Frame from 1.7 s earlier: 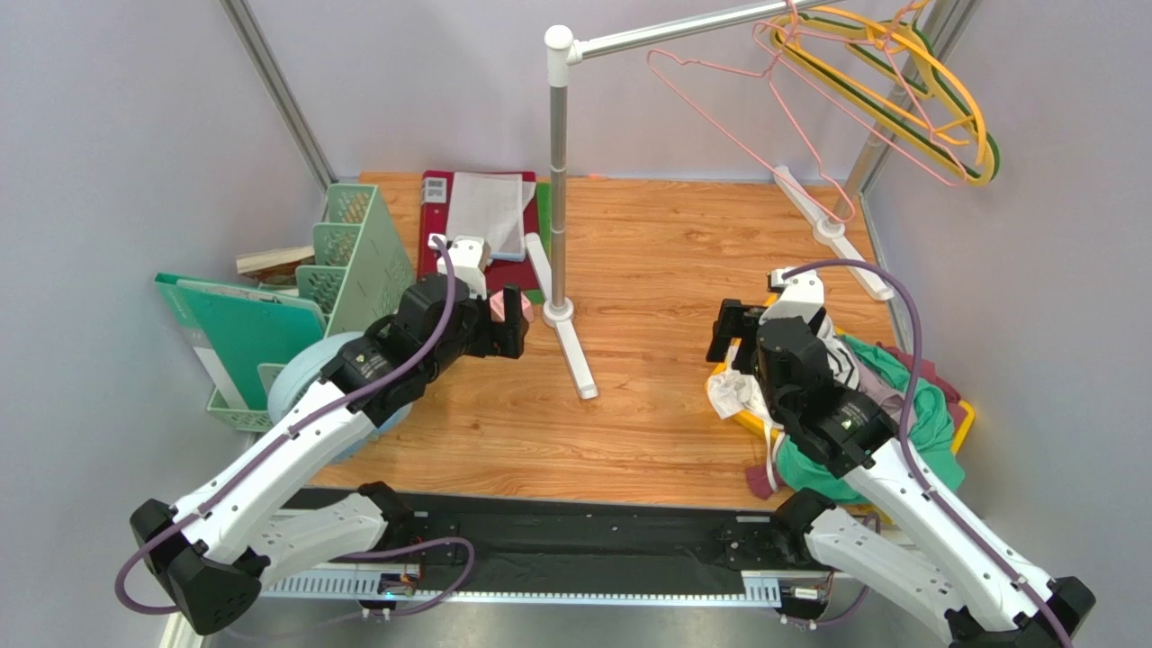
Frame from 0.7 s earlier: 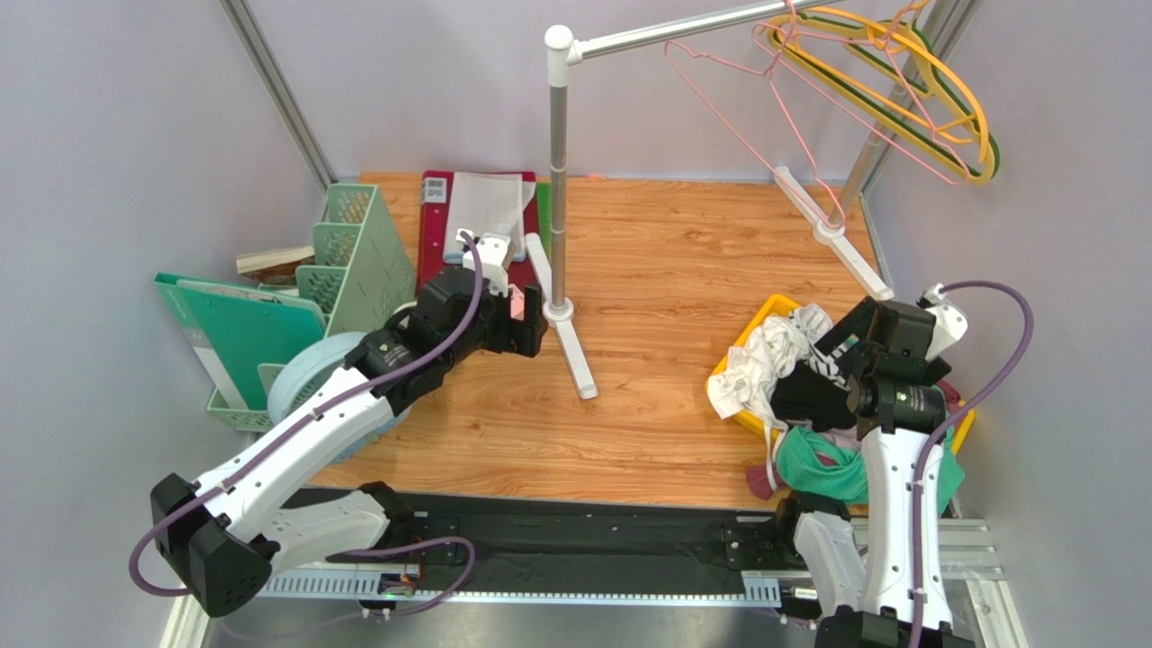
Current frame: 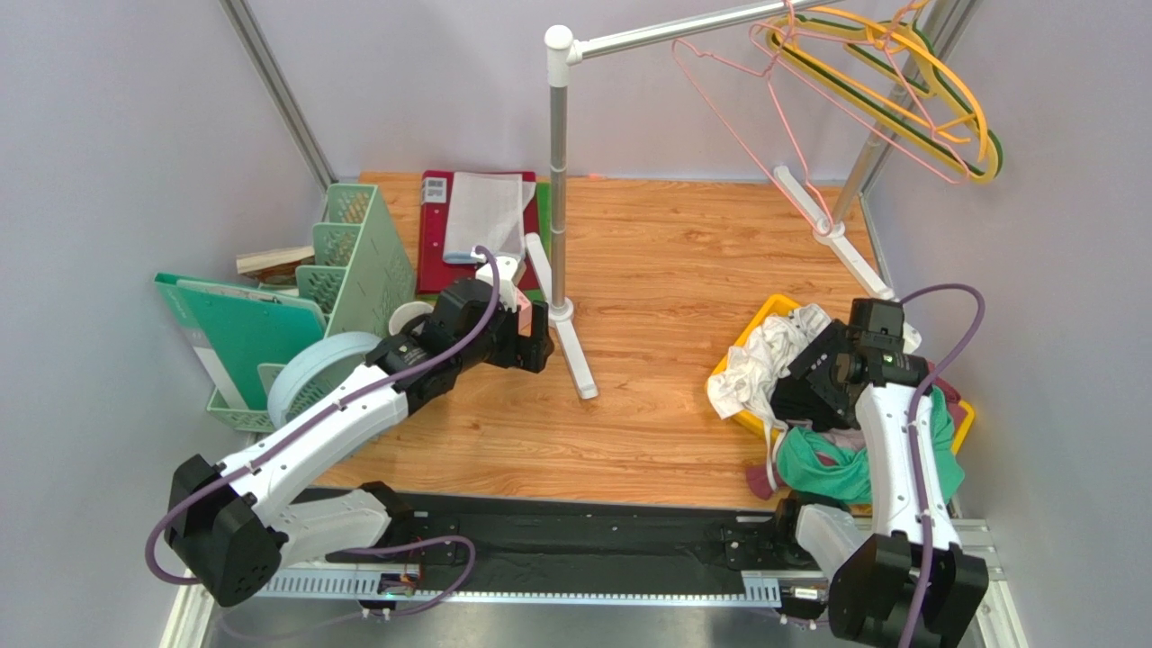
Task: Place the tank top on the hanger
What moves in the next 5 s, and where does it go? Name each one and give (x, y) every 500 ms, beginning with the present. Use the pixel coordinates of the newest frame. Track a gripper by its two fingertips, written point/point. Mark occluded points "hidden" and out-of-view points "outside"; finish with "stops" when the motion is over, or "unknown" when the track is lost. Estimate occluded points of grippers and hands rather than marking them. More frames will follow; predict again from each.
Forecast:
black tank top: (819, 392) (819, 392) (825, 368) (841, 327) (864, 294) (786, 334) (711, 361) (619, 351) (561, 353) (570, 382) (606, 398)
robot's left gripper: (504, 333)/(551, 344) (500, 332)/(548, 342) (487, 327)/(537, 337) (474, 325)/(525, 332) (471, 324)/(522, 332) (476, 314)/(527, 322) (466, 309)/(519, 317) (466, 309)/(519, 312) (466, 319)/(518, 320) (467, 322)/(519, 325) (470, 330)/(520, 334)
robot's right gripper: (799, 376)/(837, 410) (809, 394)/(815, 399) (840, 341)/(840, 341) (865, 295)/(865, 295) (920, 247)/(920, 247) (783, 324)/(783, 324) (726, 351)/(726, 351) (608, 334)/(609, 334) (570, 347)/(570, 347) (565, 368)/(565, 368) (628, 391)/(670, 372)

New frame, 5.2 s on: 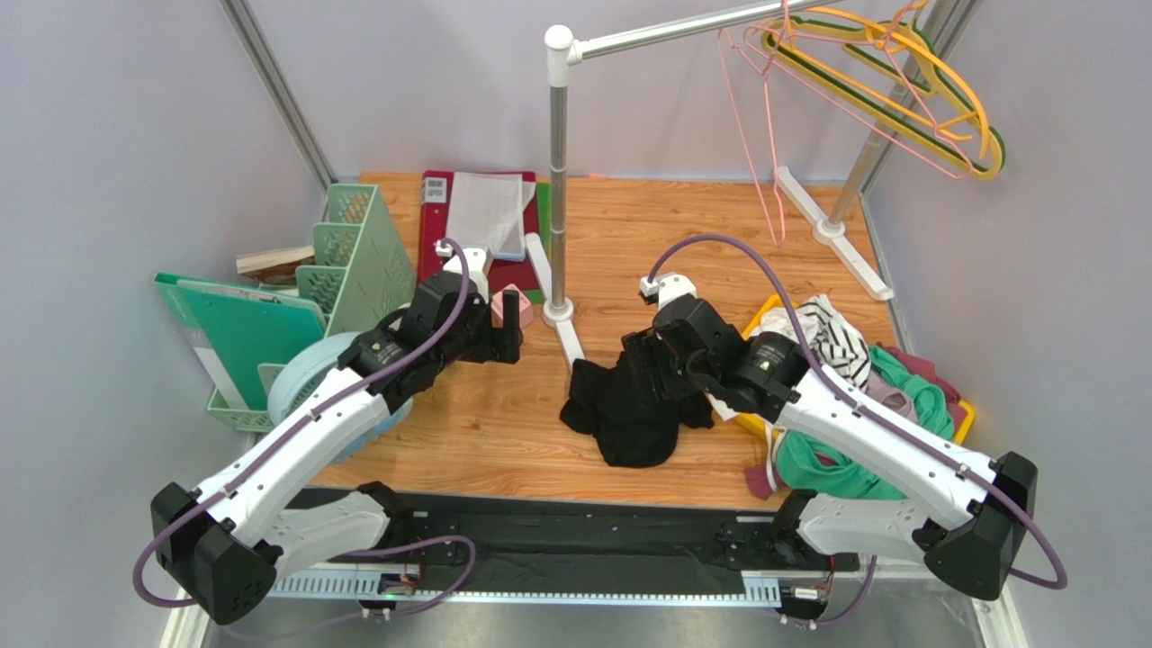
pink wire hanger: (756, 119) (751, 119) (754, 119) (751, 119) (751, 119) (756, 119) (763, 107) (764, 136) (741, 197) (714, 267) (710, 312)
robot's left gripper: (470, 331)/(520, 336) (478, 333)/(527, 341) (485, 333)/(533, 341) (480, 336)/(528, 343) (478, 337)/(526, 342) (476, 338)/(524, 341) (476, 338)/(525, 342) (477, 339)/(526, 343) (482, 342)/(530, 348) (484, 343)/(532, 352) (541, 367)/(582, 382)
robot's right gripper: (638, 384)/(682, 366) (643, 357)/(689, 342) (735, 206)/(793, 203) (757, 149)/(811, 149) (750, 143)/(787, 140) (767, 142)/(767, 142) (773, 132)/(773, 132) (777, 159)/(777, 159) (752, 224)/(752, 224) (724, 289)/(724, 289) (720, 347)/(720, 347)

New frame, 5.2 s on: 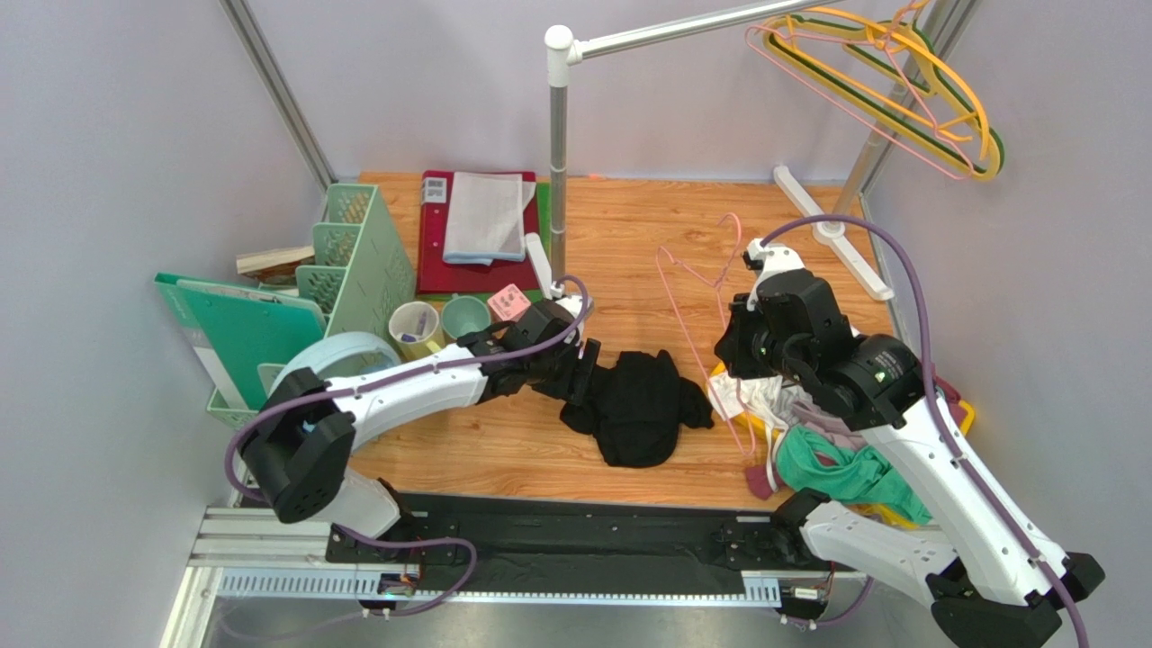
black tank top: (635, 407) (635, 407) (637, 406) (630, 400) (591, 390) (565, 387) (574, 394) stops
pink wire hanger: (707, 335) (711, 337) (705, 332) (697, 325) (697, 314) (706, 309) (711, 347) (711, 381) (705, 390) (703, 386) (698, 380)
robot's left gripper: (560, 380)/(592, 392) (564, 410)/(584, 417) (583, 416)/(583, 416) (557, 332)/(557, 332) (461, 224)/(461, 224) (579, 273)/(579, 273) (597, 342)/(597, 342) (594, 351)/(596, 352) (556, 364)/(589, 376) (571, 366)/(602, 374) (586, 371)/(586, 371)
robot's right gripper: (721, 349)/(721, 349) (722, 350)/(722, 350) (715, 346)/(715, 346) (705, 340)/(705, 340) (700, 326)/(700, 326) (722, 327)/(722, 327) (744, 355)/(744, 355) (722, 401)/(722, 401) stops

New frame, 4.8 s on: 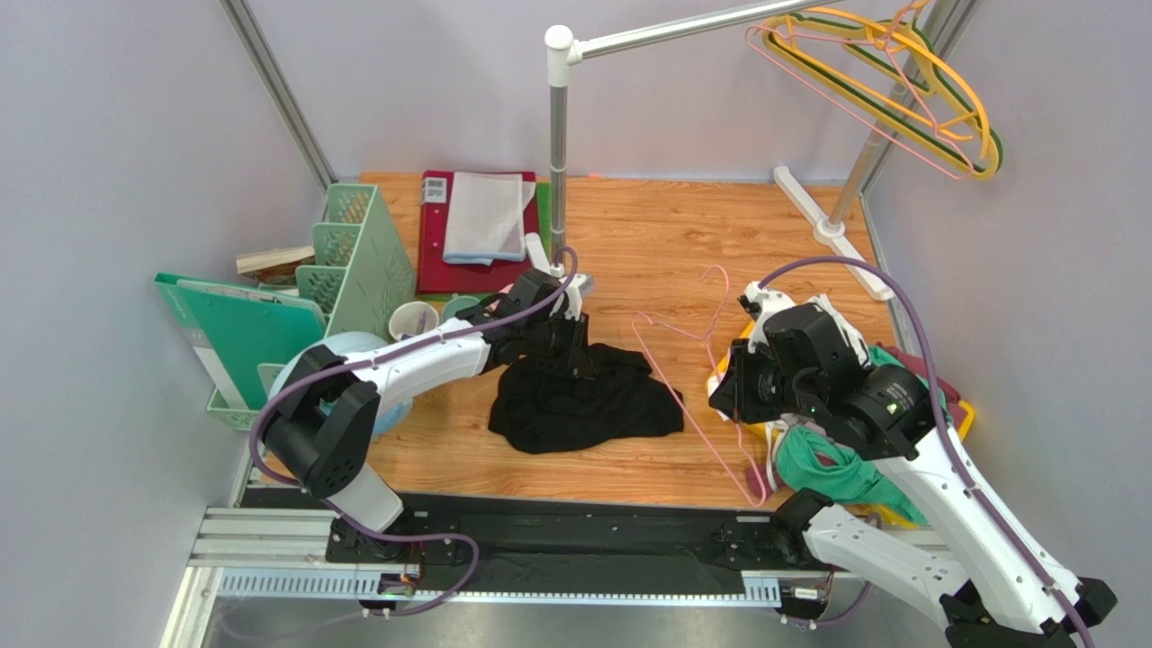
black tank top: (580, 400) (581, 394) (578, 393) (578, 392) (578, 392) (573, 387) (564, 378) (560, 382) (562, 390) (559, 398) (547, 408)
pink wire hanger: (704, 385) (688, 371) (664, 376) (645, 378) (630, 358) (612, 338) (596, 320) (592, 321) (581, 335) (573, 342) (564, 347)
robot's left gripper: (589, 373)/(594, 374) (580, 339)/(580, 339) (549, 322)/(549, 322) (542, 319)/(542, 319) (549, 318)/(549, 318) (505, 298)/(541, 303) (466, 249)/(506, 267) (505, 232)/(532, 270) (526, 268)/(539, 303) (533, 303)/(537, 315) (533, 322)/(533, 322)
robot's right gripper: (715, 401)/(715, 401) (703, 386)/(703, 386) (686, 395)/(686, 395) (666, 404)/(666, 404) (645, 368)/(645, 368) (634, 358)/(634, 358) (625, 341)/(625, 341) (626, 349)/(626, 349) (618, 358)/(618, 358) (609, 355)/(609, 355) (611, 341)/(611, 341)

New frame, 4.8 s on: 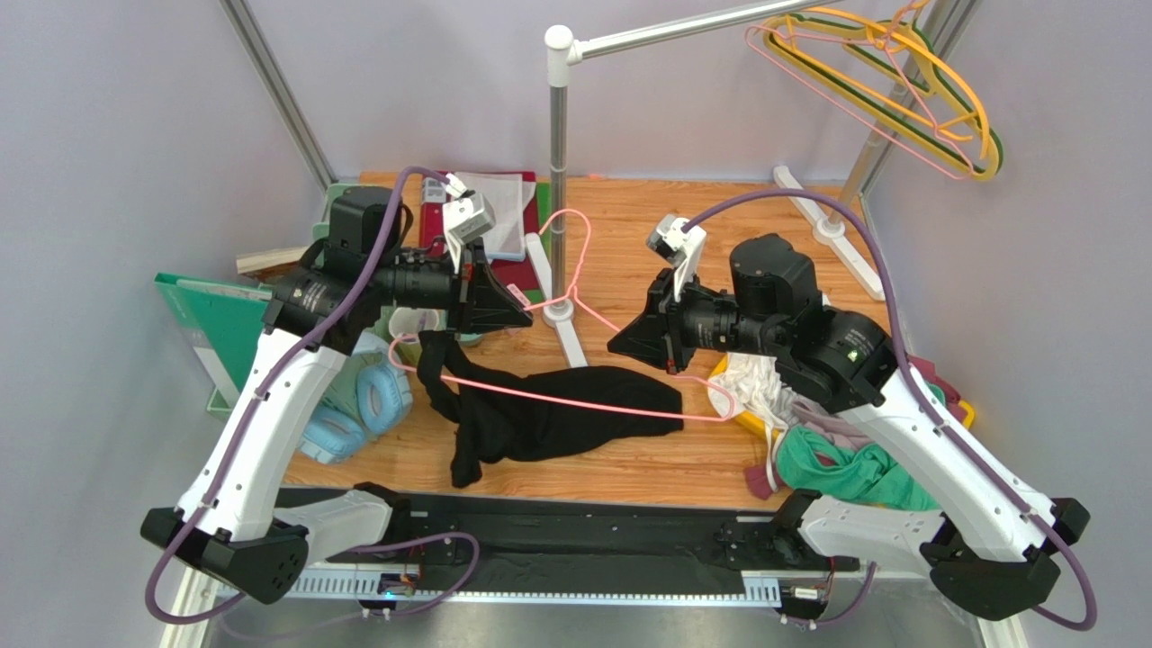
pink wire hanger: (565, 347) (562, 347) (556, 346) (559, 351) (556, 354) (560, 353) (550, 354) (549, 337) (564, 310) stops
robot's left gripper: (534, 319)/(534, 319) (531, 326)/(531, 326) (537, 340)/(537, 340) (542, 342)/(542, 342) (547, 334)/(552, 345) (556, 343)/(556, 343) (551, 350)/(551, 350) (552, 330)/(552, 330) (564, 299)/(564, 299) stops
robot's right gripper: (611, 343)/(611, 343) (610, 338)/(611, 336) (599, 335)/(614, 320) (583, 336)/(586, 332) (579, 335)/(579, 335) (586, 325)/(586, 325) (595, 331)/(627, 294) (620, 359)/(652, 342) (529, 442)/(557, 426) (506, 468)/(534, 457) (505, 452)/(528, 445)

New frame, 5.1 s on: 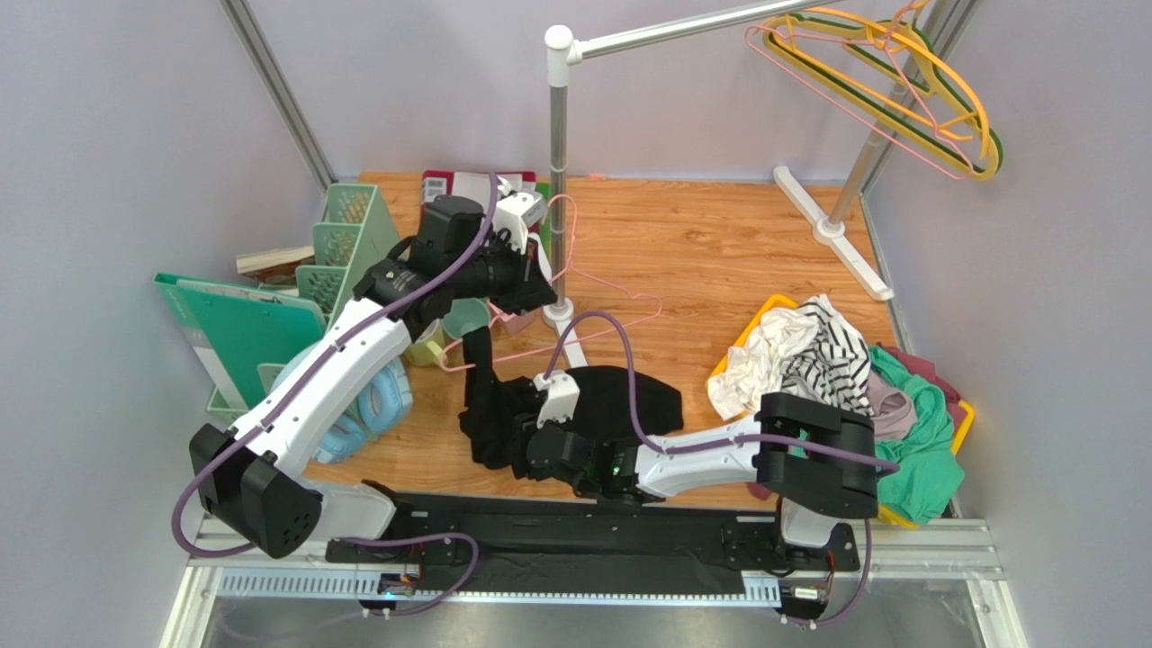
black tank top: (558, 410) (560, 409) (575, 405) (583, 405) (590, 401) (596, 392) (600, 386) stops
pink wire hanger: (554, 308) (551, 308) (579, 301) (568, 335) (563, 346) (561, 349) (559, 349) (551, 345) (554, 326) stops
robot's left gripper: (557, 297)/(557, 297) (551, 297)/(551, 297) (577, 284)/(577, 284) (562, 327)/(562, 327) (556, 334)/(556, 334) (554, 337)/(554, 337) (549, 337)/(549, 337) (553, 334)/(553, 334) (562, 315)/(562, 315) (557, 311)/(557, 311) (552, 315)/(552, 315)
robot's right gripper: (508, 448)/(528, 443) (557, 415)/(557, 415) (642, 387)/(642, 387) (676, 384)/(676, 384) (681, 364)/(681, 364) (693, 341)/(693, 341) (698, 328)/(698, 328) (660, 321)/(660, 321) (646, 327)/(646, 327) (664, 316)/(664, 316) (646, 322)/(687, 320)

